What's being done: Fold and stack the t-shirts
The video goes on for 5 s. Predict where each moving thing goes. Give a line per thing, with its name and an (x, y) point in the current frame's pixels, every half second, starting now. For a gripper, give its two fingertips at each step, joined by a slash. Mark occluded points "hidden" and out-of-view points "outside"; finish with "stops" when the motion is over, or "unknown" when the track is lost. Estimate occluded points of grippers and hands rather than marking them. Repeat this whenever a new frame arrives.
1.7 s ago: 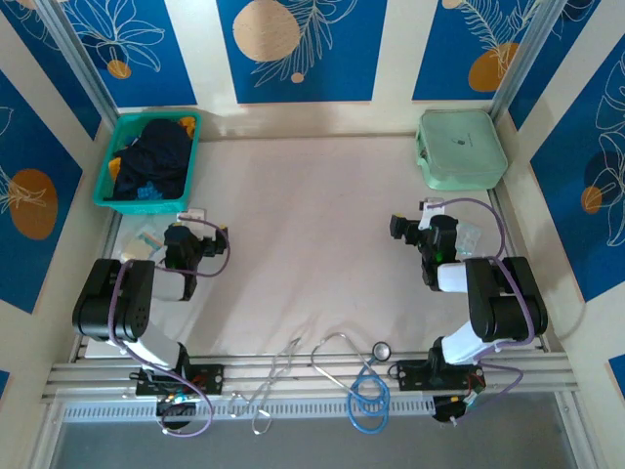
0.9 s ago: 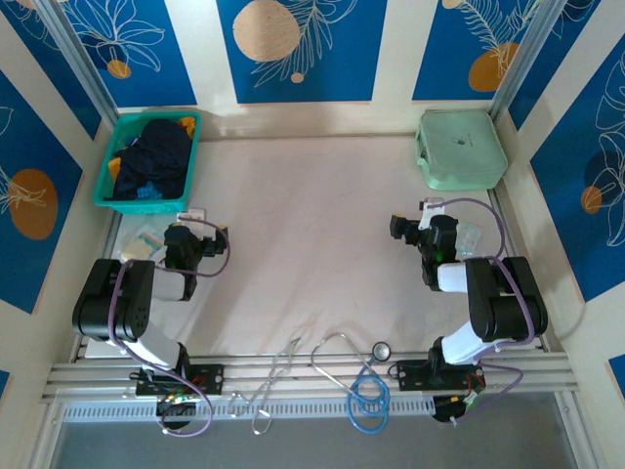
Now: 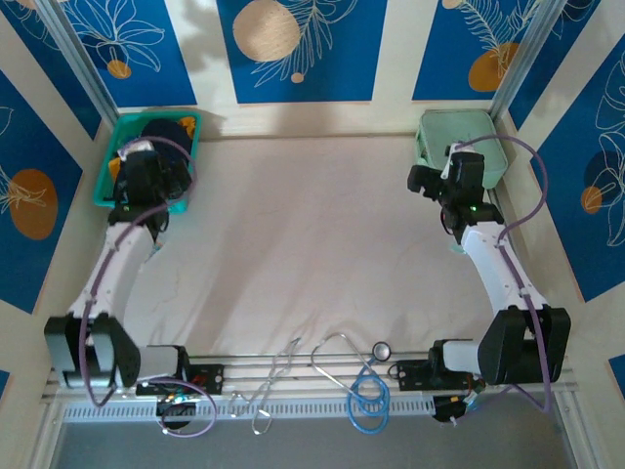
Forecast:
navy blue t-shirt: (154, 159) (154, 159) (154, 159) (155, 157) (161, 147) (198, 184) (235, 222) (272, 260) (272, 259) (280, 255) (296, 240)
robot's left gripper: (139, 183)/(175, 169) (141, 166)/(167, 152) (146, 162)/(164, 152) (153, 146)/(154, 145) (157, 99)/(157, 99) (228, 155)/(229, 155) (256, 255)/(277, 254) (198, 264)/(235, 254) (199, 291)/(225, 280) (229, 260)/(230, 260) (218, 236)/(219, 235)
robot's right gripper: (420, 173)/(456, 181) (402, 193)/(433, 198) (394, 204)/(422, 207) (395, 206)/(419, 208) (397, 202)/(423, 205) (401, 205)/(427, 209) (374, 237)/(396, 243) (309, 278)/(330, 282) (298, 278)/(301, 278) (313, 272)/(313, 272) (353, 229)/(353, 229)

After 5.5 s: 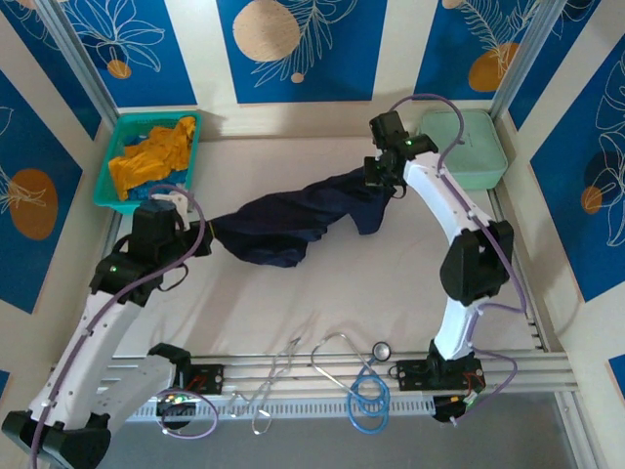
navy blue t-shirt: (304, 216) (309, 216) (310, 217) (307, 215) (306, 213) (307, 213) (323, 224) (341, 245) (338, 252) stops
robot's left gripper: (207, 228)/(208, 227) (211, 233)/(212, 233) (212, 230)/(213, 230) (210, 215)/(210, 215) (212, 212)/(213, 212) (214, 205)/(215, 205) (225, 212)/(225, 212) (243, 266)/(243, 266) (239, 325)/(255, 324) (233, 267)/(267, 263) (259, 250)/(272, 248)
robot's right gripper: (380, 179)/(380, 179) (369, 201)/(395, 205) (342, 258)/(364, 260) (331, 239)/(351, 240) (342, 230)/(342, 230) (385, 198)/(385, 198) (413, 212)/(413, 212) (376, 291)/(398, 293) (376, 227)/(400, 234) (338, 204)/(359, 205) (351, 215)/(351, 215)

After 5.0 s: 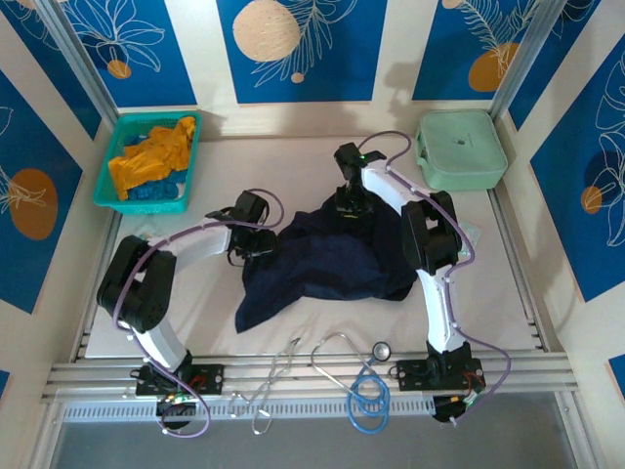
navy blue t-shirt: (334, 254) (327, 243) (319, 239) (324, 229) (339, 209) (333, 214) (321, 224) stops
robot's left gripper: (258, 251)/(272, 248) (252, 232)/(252, 232) (228, 239)/(228, 239) (227, 251)/(228, 251) (260, 204)/(261, 204) (273, 152)/(273, 151) (250, 151)/(279, 144) (331, 141)/(354, 149) (328, 187)/(347, 199) (324, 187)/(343, 199) (322, 197)/(330, 200)
robot's right gripper: (351, 216)/(351, 216) (373, 164)/(373, 164) (393, 134)/(393, 134) (377, 133)/(377, 133) (376, 99)/(376, 99) (347, 183)/(347, 183) (365, 287)/(365, 287) (369, 286)/(369, 286) (371, 289)/(371, 289) stops

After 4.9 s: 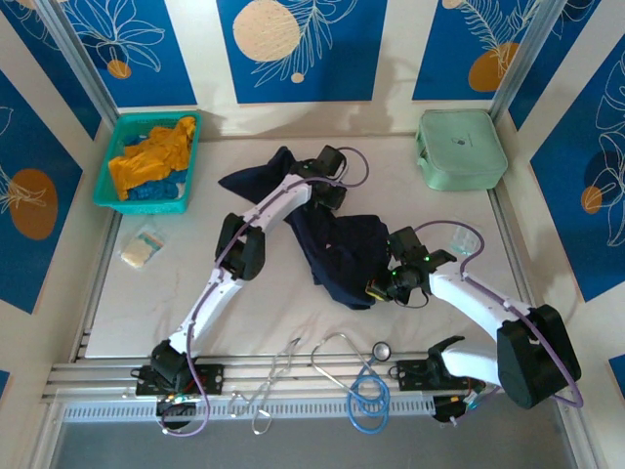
navy blue t-shirt: (316, 226) (316, 227) (314, 224) (310, 232) (303, 257) (303, 266) (300, 266) (300, 266) (302, 267) stops
robot's left gripper: (322, 195)/(335, 201) (322, 195)/(323, 195) (288, 92)/(289, 92) (233, 209)/(235, 209) (218, 281)/(219, 280) (211, 292)/(240, 283) (206, 241)/(238, 230) (220, 231)/(244, 223) (238, 225)/(238, 224) (233, 194)/(233, 194) (231, 214)/(232, 213)
robot's right gripper: (372, 291)/(372, 291) (377, 286)/(377, 286) (391, 247)/(391, 247) (383, 249)/(383, 249) (384, 278)/(384, 278) (368, 251)/(391, 259) (329, 221)/(352, 224) (329, 216)/(339, 217) (349, 202)/(349, 202) (369, 227)/(369, 227) (354, 284)/(375, 291)

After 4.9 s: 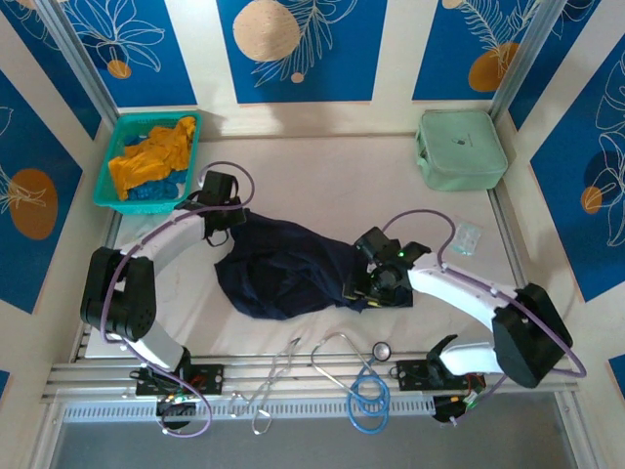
navy blue t-shirt: (305, 270) (306, 270) (307, 270) (307, 270) (311, 267) (317, 245) (317, 231) (317, 222) stops
robot's left gripper: (230, 214)/(231, 214) (233, 213)/(234, 212) (235, 212)/(235, 212) (236, 213)/(236, 212) (235, 212)/(236, 212) (232, 202)/(232, 202) (226, 184)/(227, 184) (211, 173)/(237, 168) (206, 191)/(239, 185) (234, 237)/(258, 232) (240, 235)/(241, 235)
robot's right gripper: (352, 294)/(370, 299) (392, 242)/(408, 251) (385, 234)/(397, 241) (391, 236)/(393, 237) (396, 214)/(396, 214) (410, 126)/(410, 126) (401, 117)/(401, 117) (393, 101)/(408, 104) (391, 165)/(412, 171) (397, 243)/(415, 251) (396, 242)/(413, 250)

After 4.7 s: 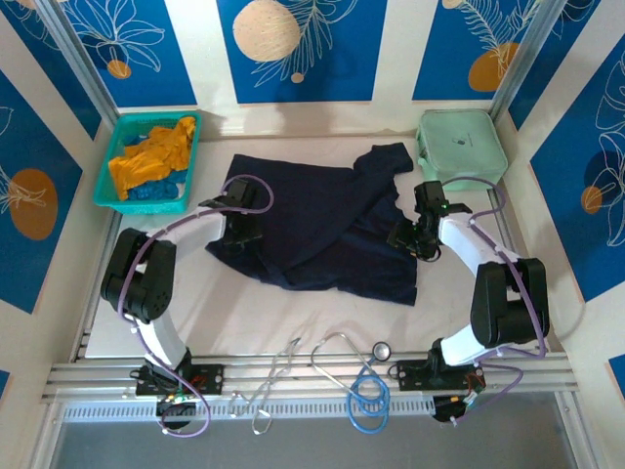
navy blue t-shirt: (317, 221) (318, 221) (318, 222) (320, 219) (323, 213) (320, 210) (315, 208) (311, 206) (311, 206) (312, 207) (317, 211)
robot's left gripper: (241, 237)/(254, 233) (230, 231)/(231, 231) (219, 261)/(219, 261) (218, 258)/(218, 258) (217, 258)/(217, 258) (220, 237)/(221, 237) (225, 236)/(226, 236) stops
robot's right gripper: (397, 243)/(414, 251) (396, 247)/(413, 255) (398, 267)/(418, 276) (416, 264)/(416, 264) (431, 230)/(431, 230) (395, 176)/(412, 180) (411, 215)/(426, 221) (406, 220)/(418, 227) (407, 226)/(414, 230) (408, 224)/(408, 224) (416, 209)/(416, 209)

